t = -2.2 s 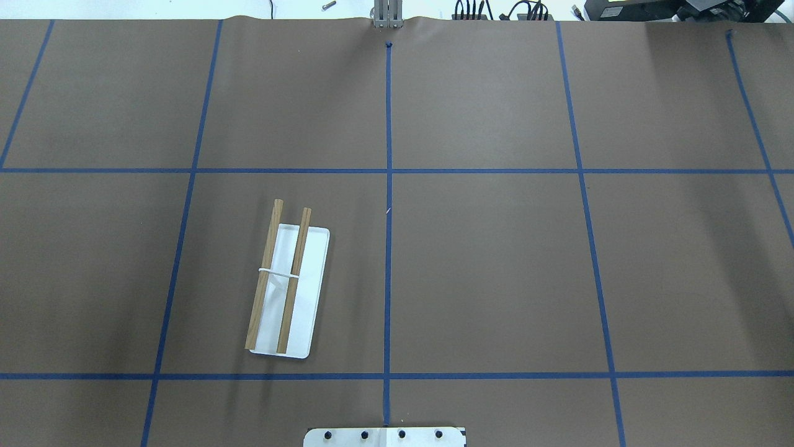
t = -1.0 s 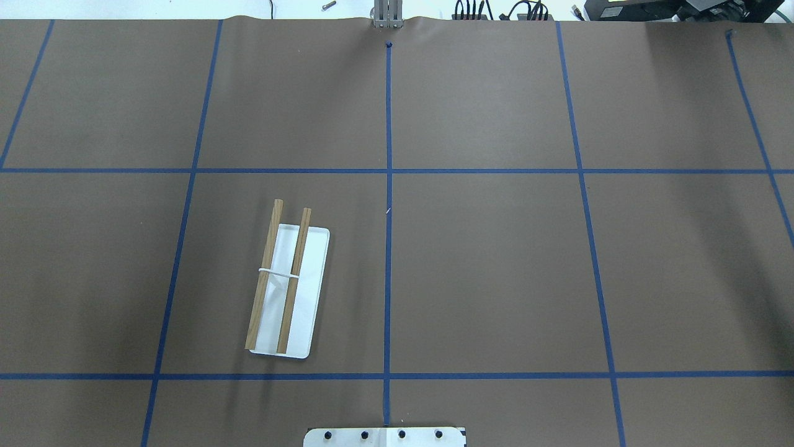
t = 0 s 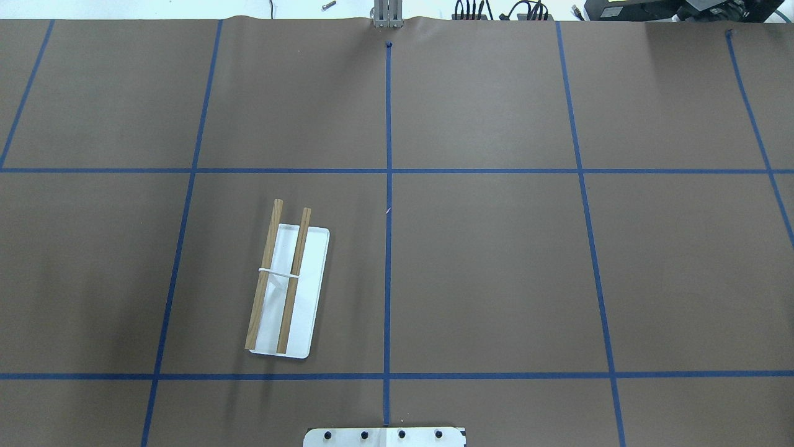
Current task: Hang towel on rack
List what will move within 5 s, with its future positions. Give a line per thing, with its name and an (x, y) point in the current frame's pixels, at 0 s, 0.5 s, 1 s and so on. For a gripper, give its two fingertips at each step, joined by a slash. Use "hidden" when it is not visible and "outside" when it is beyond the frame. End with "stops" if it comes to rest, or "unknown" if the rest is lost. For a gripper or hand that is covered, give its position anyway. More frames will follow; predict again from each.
grey and blue towel: hidden hidden hidden hidden hidden hidden hidden hidden hidden (752, 163) (664, 126)
robot's right gripper: outside outside outside outside outside outside outside outside outside outside (709, 60)/(709, 60)

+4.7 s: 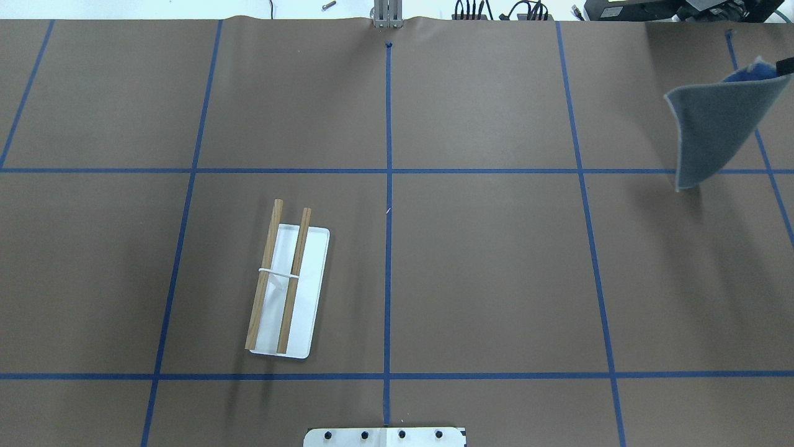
grey and blue towel: (718, 119) (623, 130) (516, 146) (438, 170) (404, 190) (391, 203) (388, 206) (389, 205) (389, 202) (388, 197) (379, 181)
robot's left gripper: outside outside/(40, 59) (161, 77)/(205, 62) (277, 115)/(321, 79) (330, 146)/(372, 106) (350, 151)/(391, 109) (355, 151)/(390, 115) (370, 154)/(392, 132) (377, 149)/(386, 140) (382, 144)/(383, 143) (379, 140)/(379, 139)
robot's right gripper: (773, 69)/(774, 69) (660, 62)/(661, 62) (536, 80)/(536, 80) (447, 103)/(448, 103) (399, 123)/(400, 123) (379, 140)/(380, 140) (377, 140)/(377, 139) (375, 138)/(376, 138) (375, 137)/(376, 137) (376, 138)/(377, 138) (367, 150)/(389, 147)

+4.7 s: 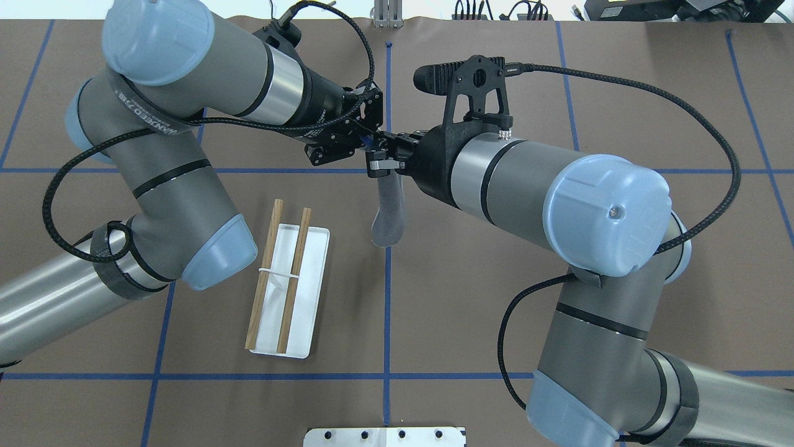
grey and blue towel: (387, 194) (373, 171) (354, 165) (325, 192) (296, 219) (277, 231) (269, 230) (276, 230) (293, 233) stops
robot's left gripper: (382, 143)/(382, 143) (372, 130)/(373, 129) (342, 124)/(343, 124) (314, 163)/(315, 163) (269, 199)/(270, 199) (232, 213)/(233, 212) (218, 213)/(219, 213) (208, 206)/(227, 202) (151, 177)/(197, 177) (5, 111)/(56, 131) outside
robot's right gripper: (376, 140)/(378, 140) (365, 166)/(405, 162) (438, 178)/(497, 171) (540, 134)/(597, 124) (633, 97)/(686, 78) (696, 89)/(746, 66) (710, 85)/(760, 64) (716, 85)/(766, 66) (764, 106)/outside outside outside

